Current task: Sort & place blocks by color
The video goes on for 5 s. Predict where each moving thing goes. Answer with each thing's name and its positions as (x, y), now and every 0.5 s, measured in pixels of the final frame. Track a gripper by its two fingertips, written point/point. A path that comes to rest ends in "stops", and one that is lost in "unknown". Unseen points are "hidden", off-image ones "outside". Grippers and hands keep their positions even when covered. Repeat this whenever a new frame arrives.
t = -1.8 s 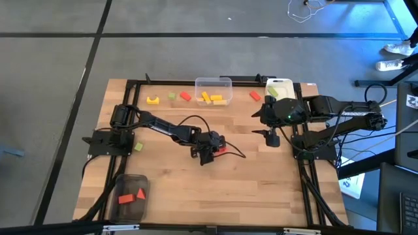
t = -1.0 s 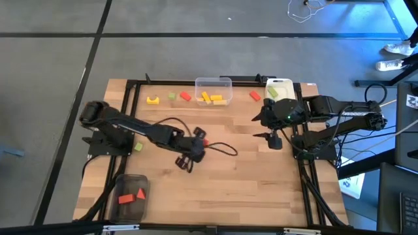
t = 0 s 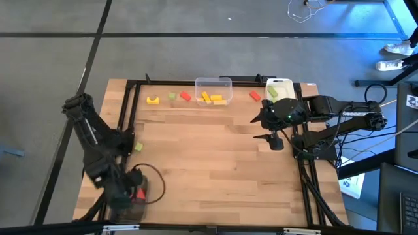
red rectangular block: (131, 192) (130, 192) (132, 190) hidden (131, 184) stops
robot's left gripper: (129, 194)/(129, 195) (131, 192)/(131, 193) (133, 185)/(134, 188) (136, 188)/(138, 191) (145, 158)/(147, 161) (151, 133)/(154, 135) (168, 110)/(170, 112) (176, 97)/(177, 100) (175, 98)/(176, 101) (175, 98)/(177, 100) (173, 95)/(175, 98)
robot's right gripper: (254, 138)/(251, 123) (252, 137)/(249, 122) (252, 137)/(249, 122) (252, 137)/(250, 122) (250, 133)/(250, 119) (243, 122)/(247, 110) (241, 126)/(245, 113) (240, 129)/(242, 116) (234, 118)/(239, 106) (229, 120)/(234, 108) (229, 120)/(234, 108)

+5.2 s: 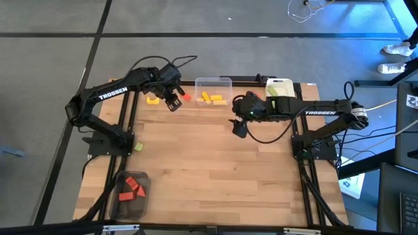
green cube: hidden hidden hidden (172, 96) (172, 96) (172, 96) hidden hidden hidden hidden (218, 118)
robot's left gripper: (172, 94)/(175, 99) (170, 87)/(176, 96) (169, 92)/(178, 96) (172, 91)/(182, 93) (170, 94)/(180, 96) (169, 95)/(179, 98) (170, 95)/(180, 97) (171, 97)/(178, 99) (173, 100)/(177, 101) (180, 96)/(184, 99) (216, 107)/(217, 112)
robot's right gripper: (229, 120)/(234, 108) (229, 120)/(234, 108) (229, 120)/(234, 108) (229, 120)/(234, 108) (229, 120)/(233, 108) (229, 120)/(233, 108) (229, 120)/(233, 108) (229, 120)/(233, 108) (229, 124)/(232, 111) (239, 112)/(246, 100) (249, 119)/(253, 106)

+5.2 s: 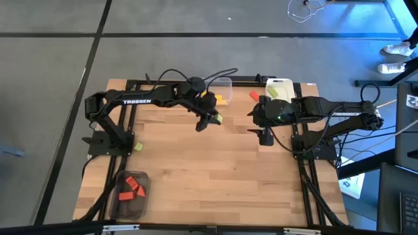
green cube: (218, 118) (219, 128) (218, 131) (217, 131) (216, 131) (216, 130) (216, 130) (216, 130) (216, 130) (216, 131) hidden
robot's left gripper: (221, 116)/(221, 121) (222, 129)/(220, 134) (222, 130)/(220, 135) (221, 131)/(219, 136) (219, 129)/(217, 134) (219, 131)/(218, 136) (219, 132)/(217, 136) (219, 133)/(217, 137) (216, 130)/(215, 135) (210, 126)/(209, 133) (206, 115)/(206, 123)
robot's right gripper: (248, 129)/(248, 115) (237, 130)/(236, 115) (230, 132)/(227, 117) (221, 136)/(218, 122) (221, 138)/(216, 125) (218, 142)/(212, 129) (213, 140)/(209, 127) (211, 137)/(209, 131) (212, 136)/(210, 130) (220, 126)/(219, 120) (244, 98)/(248, 93)

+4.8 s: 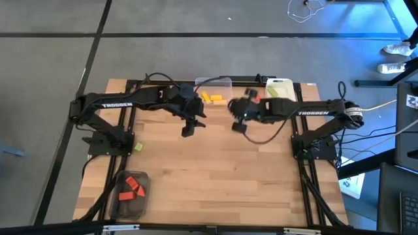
red rectangular block: (255, 96) hidden (255, 96) (255, 96) (255, 96) hidden (255, 96) (255, 96) (255, 96) (253, 99) (243, 111)
robot's left gripper: (206, 119)/(205, 126) (206, 114)/(206, 122) (206, 114)/(206, 123) (206, 114)/(206, 122) (200, 111)/(202, 119) (189, 101)/(193, 108) (190, 103)/(194, 110) (190, 103)/(194, 110) (190, 103)/(194, 110) (191, 103)/(194, 110) (204, 113)/(202, 121)
robot's right gripper: (232, 111)/(234, 105) (265, 89)/(270, 86) (279, 90)/(285, 89) (275, 92)/(281, 90) (268, 94)/(276, 91) (253, 93)/(259, 89) (250, 91)/(256, 88) (250, 96)/(256, 93) (249, 98)/(253, 96) (242, 102)/(245, 100) (230, 116)/(230, 112)

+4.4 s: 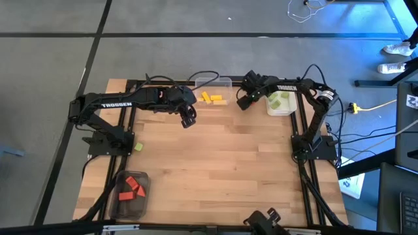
red rectangular block: (255, 96) (245, 109) (235, 122) (226, 132) (225, 133) (224, 133) hidden hidden hidden hidden hidden
robot's left gripper: (191, 103)/(194, 110) (201, 108)/(199, 116) (218, 126)/(214, 133) (225, 127)/(221, 134) (228, 131)/(224, 137) (231, 131)/(227, 136) (228, 134)/(226, 136) (204, 143)/(203, 145) (164, 162)/(164, 164) (137, 185)/(138, 187) (133, 190)/(134, 191)
robot's right gripper: (246, 101)/(249, 99) (231, 112)/(233, 108) (226, 126)/(225, 121) (226, 136)/(224, 131) (225, 136)/(223, 132) (224, 136)/(222, 131) (224, 136)/(222, 130) (225, 137)/(222, 129) (223, 131)/(221, 122) stops

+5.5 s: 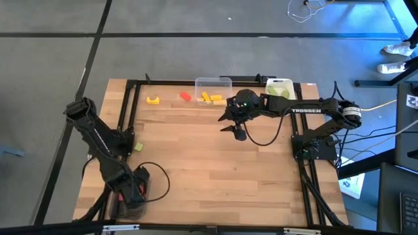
robot's left gripper: (132, 189)/(135, 194) (139, 164)/(143, 168) (138, 144)/(143, 146) (140, 146)/(145, 148) (136, 145)/(140, 147) (138, 145)/(143, 145) (138, 145)/(143, 145) (146, 144)/(151, 145) (147, 145)/(152, 144) (160, 139)/(164, 137) (164, 141)/(167, 138)

